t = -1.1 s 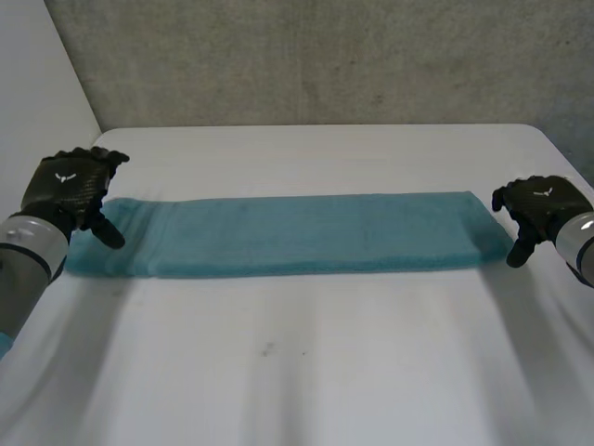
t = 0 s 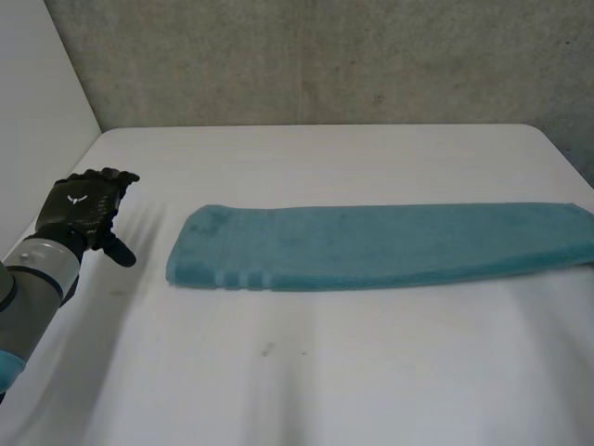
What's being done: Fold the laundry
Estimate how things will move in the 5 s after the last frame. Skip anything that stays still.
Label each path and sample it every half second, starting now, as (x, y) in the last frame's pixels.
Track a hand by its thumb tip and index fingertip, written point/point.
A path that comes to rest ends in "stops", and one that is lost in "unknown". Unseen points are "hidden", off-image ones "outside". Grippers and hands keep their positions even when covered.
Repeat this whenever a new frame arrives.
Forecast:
teal towel: (382, 245) (328, 248) (275, 255) (275, 255) (319, 261) (376, 270) (373, 271) (389, 275) (389, 275) (393, 273) (359, 276)
left robot hand: (131, 262)/(137, 178) (127, 260)/(133, 175) (143, 256)/(152, 171) (187, 255)/(204, 172) (208, 258)/(225, 177) (214, 245)/(228, 159) (249, 238)/(261, 147) (276, 254)/(291, 163) (273, 270)/(289, 179) (273, 269)/(288, 178) (281, 267)/(293, 178)
right robot hand: outside (386, 221)/(364, 198) (242, 279)/(207, 228) (357, 261)/(339, 209) (444, 272)/(434, 246) (432, 287)/(412, 256) (359, 300)/(337, 247) (466, 280)/(457, 210) (516, 309)/(500, 248) (509, 287)/(504, 257) (431, 271)/(419, 215)

